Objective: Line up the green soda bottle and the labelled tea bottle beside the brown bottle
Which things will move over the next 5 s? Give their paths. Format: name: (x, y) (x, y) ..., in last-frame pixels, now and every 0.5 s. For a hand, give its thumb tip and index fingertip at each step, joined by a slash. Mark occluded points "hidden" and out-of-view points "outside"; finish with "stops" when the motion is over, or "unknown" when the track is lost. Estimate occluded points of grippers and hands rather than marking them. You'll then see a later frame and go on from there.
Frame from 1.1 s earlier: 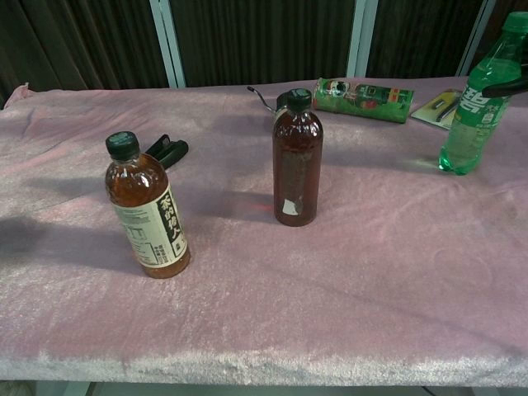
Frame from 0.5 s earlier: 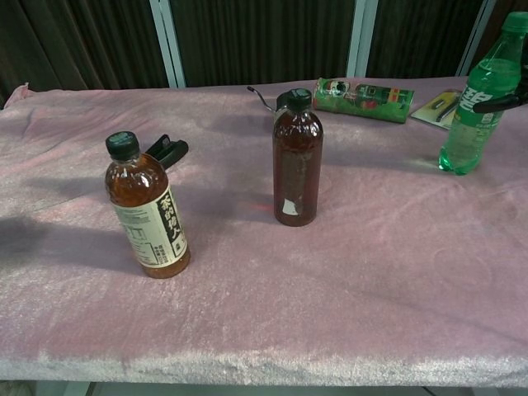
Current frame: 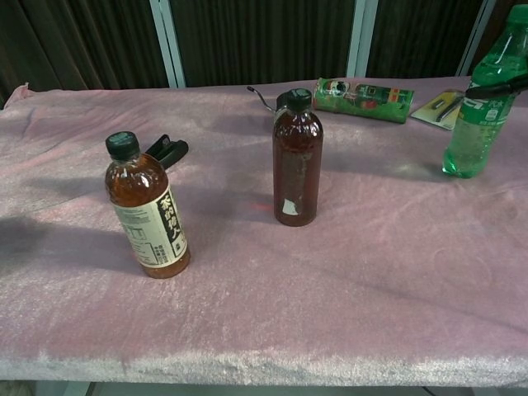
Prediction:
green soda bottle: (488, 98) (444, 95) (381, 109) (361, 123) (358, 134) stops
labelled tea bottle: (147, 208) (147, 208) (147, 208) (147, 208) (147, 208) (147, 208) (147, 208) (147, 208) (147, 208) (153, 210) (139, 151)
left robot hand: outside outside outside outside outside outside outside outside (103, 246)/(129, 157) (150, 227)/(149, 169) (141, 162)/(134, 108)
right robot hand: (466, 93)/(487, 66) (423, 89)/(438, 61) (358, 105)/(365, 76) (336, 121)/(343, 89) (334, 136)/(341, 101) (353, 138)/(350, 85) (389, 132)/(363, 38) outside outside outside outside

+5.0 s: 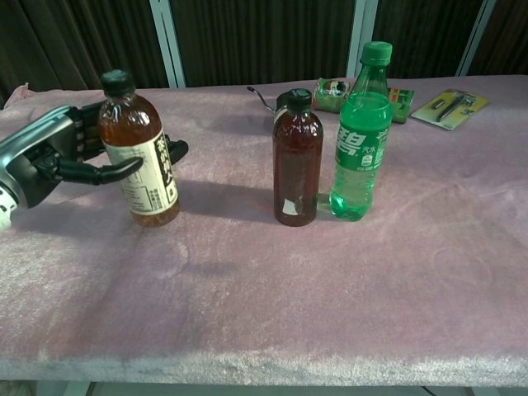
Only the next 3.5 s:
labelled tea bottle: (139, 151) (166, 126) (204, 145) (233, 153) (248, 155) (249, 157) stops
left robot hand: (141, 162)/(134, 108) (172, 132)/(164, 88) (211, 149)/(204, 104) (241, 156)/(233, 114) (257, 159)/(248, 116) (255, 159)/(249, 109) (250, 159)/(248, 99) (102, 172)/(115, 94)

